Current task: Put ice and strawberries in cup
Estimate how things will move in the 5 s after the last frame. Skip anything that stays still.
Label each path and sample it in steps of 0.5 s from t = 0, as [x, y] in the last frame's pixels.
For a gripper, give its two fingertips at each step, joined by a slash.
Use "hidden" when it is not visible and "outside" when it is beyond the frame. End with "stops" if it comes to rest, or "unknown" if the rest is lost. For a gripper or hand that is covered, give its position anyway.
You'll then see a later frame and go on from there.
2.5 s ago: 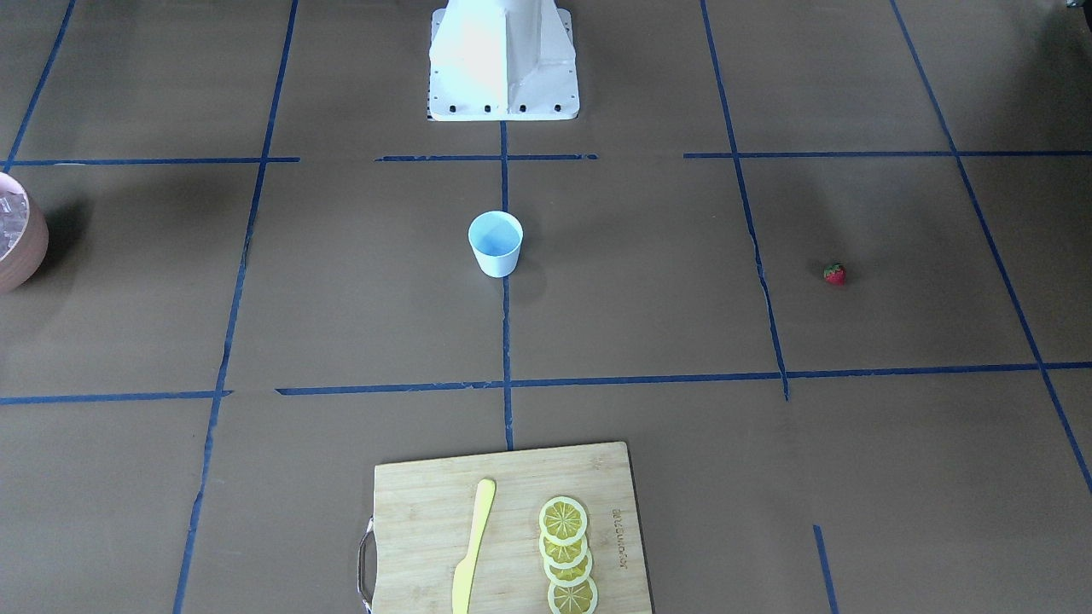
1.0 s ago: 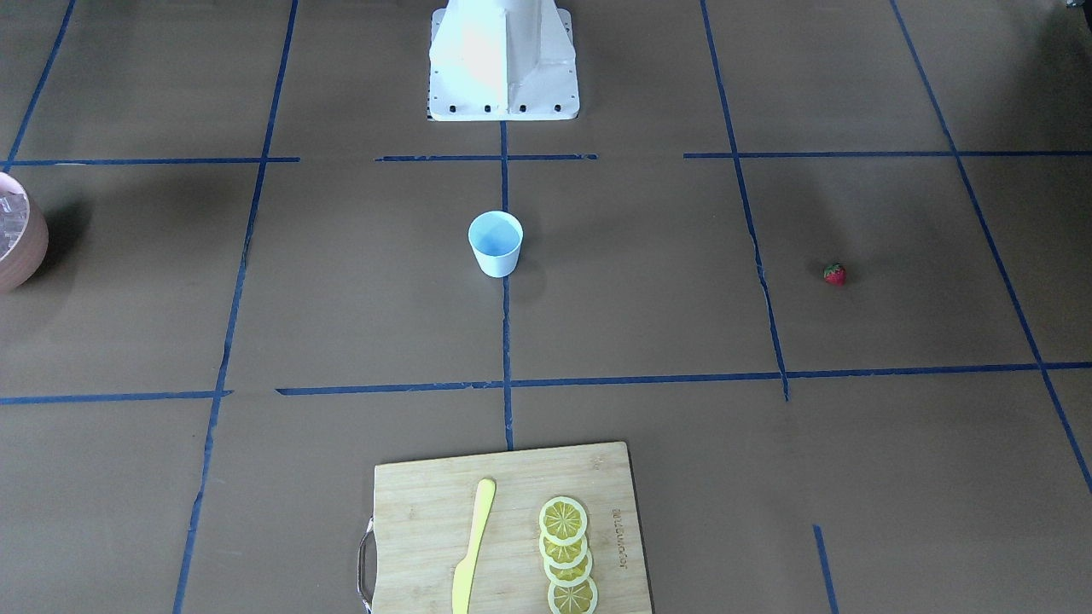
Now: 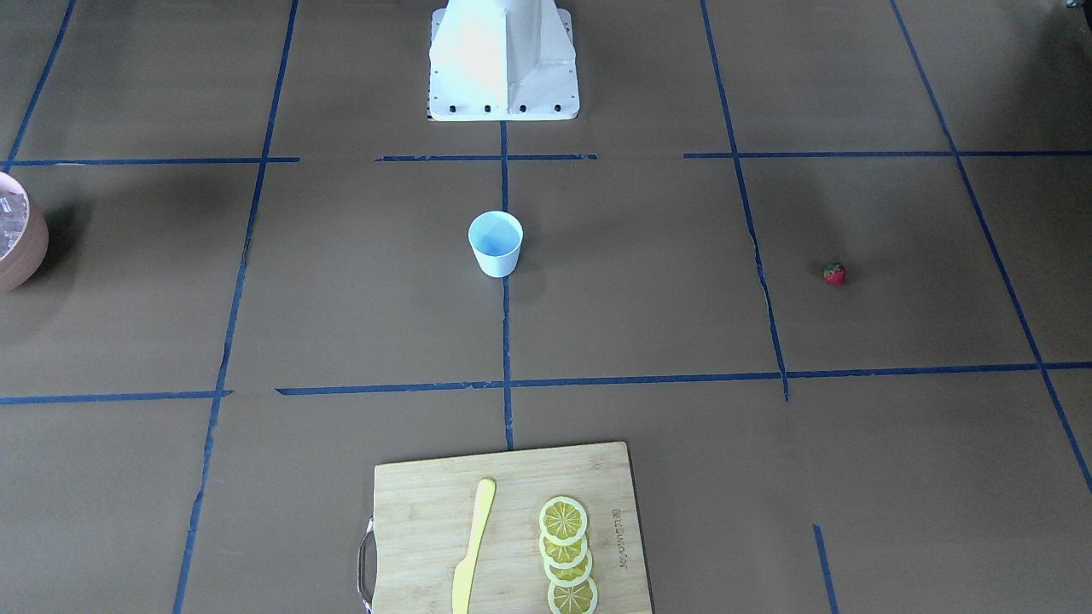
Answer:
clear ice cube: hidden hidden hidden [202, 252] [385, 220] [466, 224] [494, 232] [494, 242] stops
robot's right gripper: outside outside [13, 262]/outside [252, 254]/[233, 256] [402, 219]/[385, 220] [486, 222]/[470, 223] [510, 229]/[494, 230] [509, 229]/[492, 230] [525, 225]/[478, 228] [524, 224]/[459, 227] [414, 222]/[342, 227]

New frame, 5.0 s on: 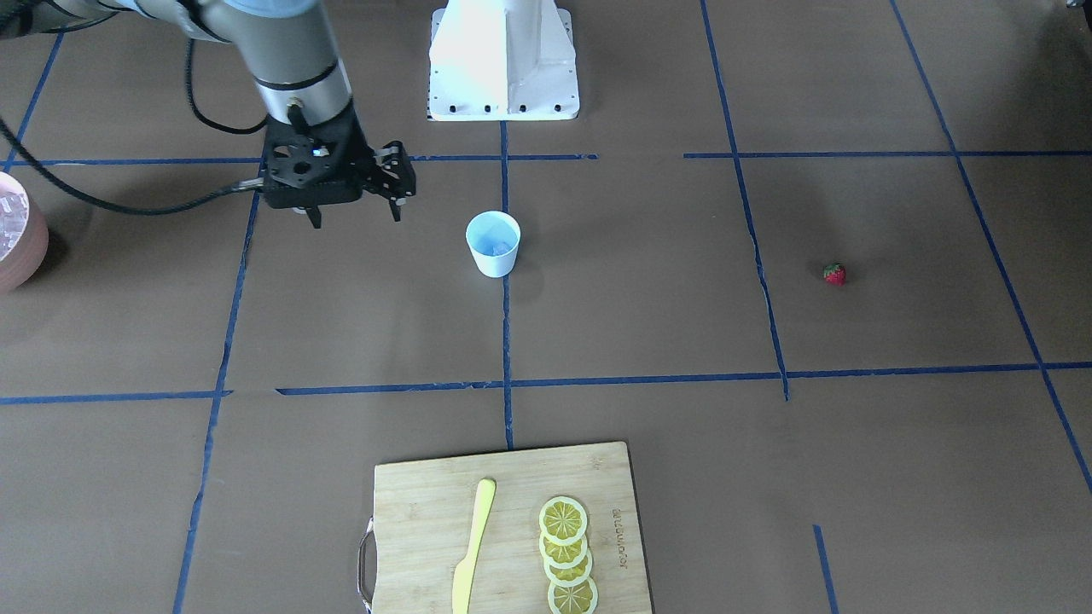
robot's right gripper: [399, 220]/[326, 226] [243, 207]/[163, 217] [108, 192]/[30, 204] [27, 190]/outside outside outside outside outside outside stops

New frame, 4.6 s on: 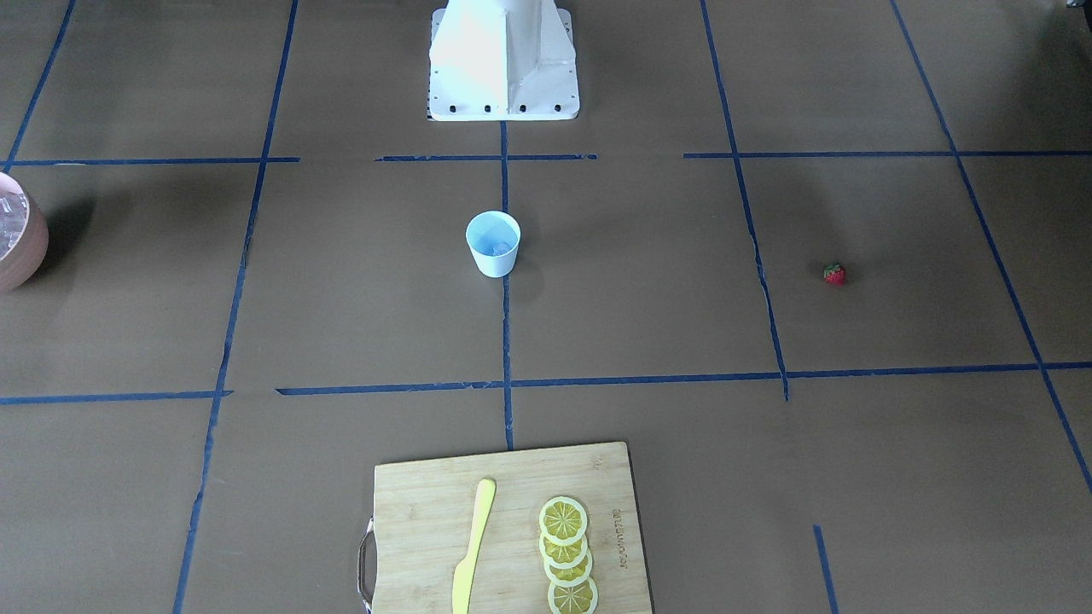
robot's right gripper: outside outside outside outside outside outside outside outside outside [40, 218]/[20, 222] [184, 229]/[163, 233]

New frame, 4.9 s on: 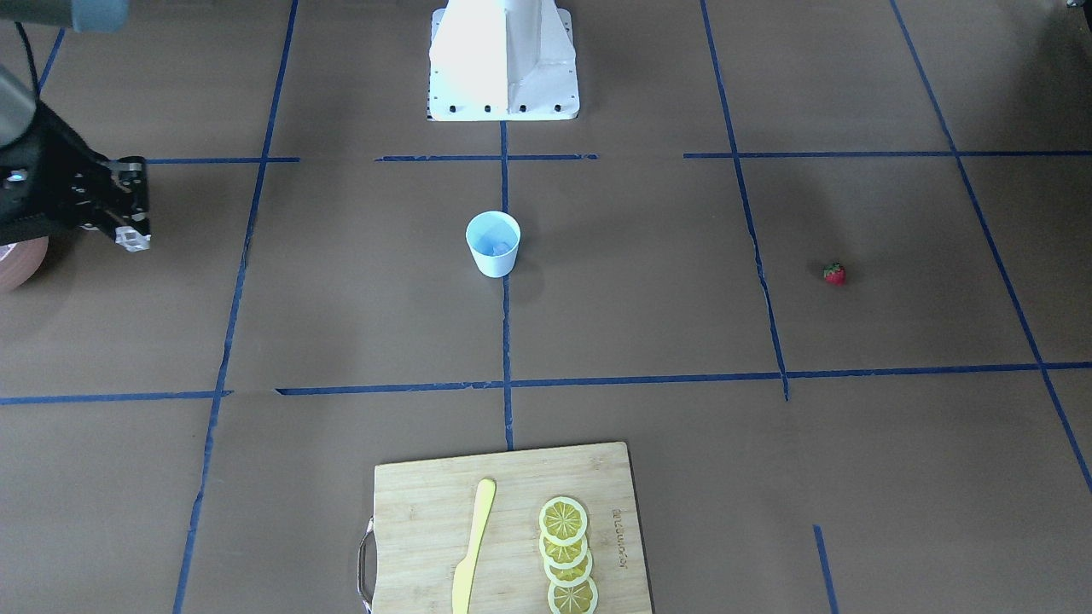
clear ice cube: [131, 239] [329, 230] [425, 230] [491, 233] [491, 237] [491, 240] [492, 243] stops
robot's left gripper: outside outside outside outside outside outside outside outside outside outside outside/[1068, 249]
robot's right gripper: [149, 230]/[127, 235] [345, 224]/[325, 226] [479, 226]/[461, 228] [500, 223]/[483, 224] [499, 225]/[482, 226] [507, 226]/[475, 229] [523, 217]/[459, 224] [438, 191]/[366, 196] [281, 180]/[203, 185] [118, 191]/[35, 201] [9, 197]/outside

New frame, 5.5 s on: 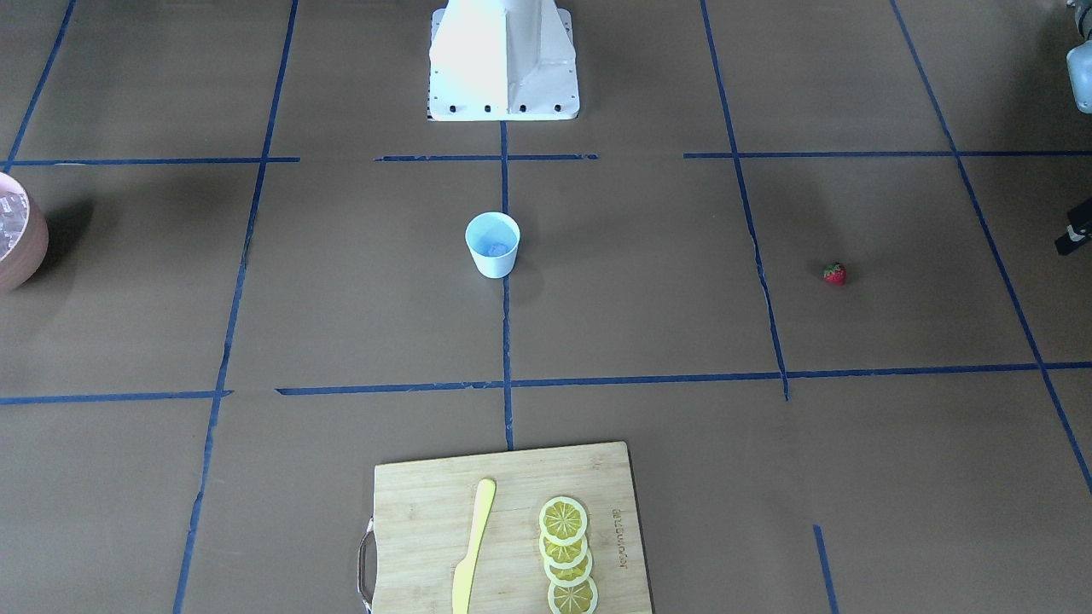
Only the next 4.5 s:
robot's right gripper: outside outside outside outside outside outside outside [14, 226]/outside [245, 228]/[226, 233] [421, 229]/[405, 231]

